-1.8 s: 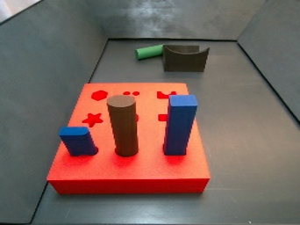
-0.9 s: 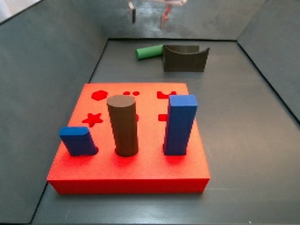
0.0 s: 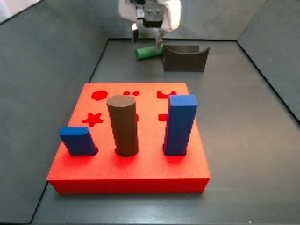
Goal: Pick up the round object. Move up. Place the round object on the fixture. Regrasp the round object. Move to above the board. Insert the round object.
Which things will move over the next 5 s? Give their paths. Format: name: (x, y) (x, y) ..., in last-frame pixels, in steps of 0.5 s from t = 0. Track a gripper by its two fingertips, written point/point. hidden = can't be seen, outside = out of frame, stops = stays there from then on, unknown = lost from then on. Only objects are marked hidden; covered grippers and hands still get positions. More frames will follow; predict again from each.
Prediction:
green cylinder: (150, 52) (149, 52) (148, 52) (148, 52) (148, 49) (148, 35) (148, 22) hidden hidden hidden (172, 0)
gripper: (157, 51)/(137, 44) (155, 61)/(137, 54) (150, 59)/(142, 56) (150, 59)/(142, 56) (150, 57)/(142, 54) (150, 45)/(141, 42) (151, 33)/(142, 30) (151, 15)/(141, 13) outside outside outside

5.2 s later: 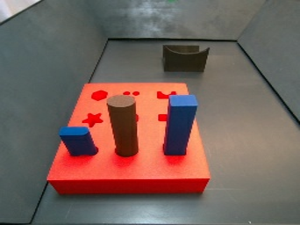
green cylinder: (172, 0) (183, 1) (188, 3) (187, 18) (185, 44) (186, 50) stops
gripper: (180, 2)/(165, 2) (194, 6)/(179, 7) (199, 6)/(184, 6) (196, 24)/(182, 24) (194, 48)/(181, 48) (194, 54)/(181, 54) (204, 44)/(176, 43) (209, 23)/(178, 22) (214, 10)/(180, 7) (215, 3)/outside (214, 3)/outside

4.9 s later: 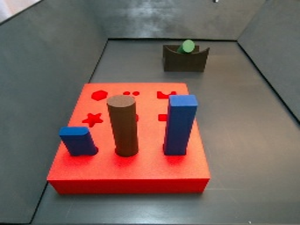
green cylinder: (186, 50) (186, 50) (186, 50) (186, 50) (186, 50) (186, 50) (186, 50) (186, 50) (186, 48) (188, 33) (191, 12)
gripper: (214, 3)/outside (213, 1)/outside outside outside outside (202, 18)/(172, 17) (199, 37)/(171, 38) (198, 49)/(171, 50) (193, 50)/(177, 50) (193, 33)/(181, 34) (198, 10)/(185, 11)

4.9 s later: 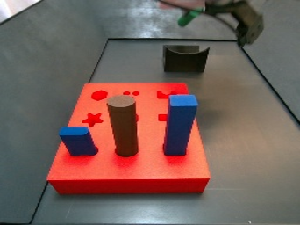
green cylinder: (191, 16) (190, 0) hidden hidden hidden hidden (146, 2) (142, 18) (137, 49) (134, 70) (132, 83)
gripper: (197, 15)/(184, 16) outside outside outside outside outside outside outside (151, 47)/(126, 45) (146, 78)/(123, 77) (142, 91)/(119, 90)

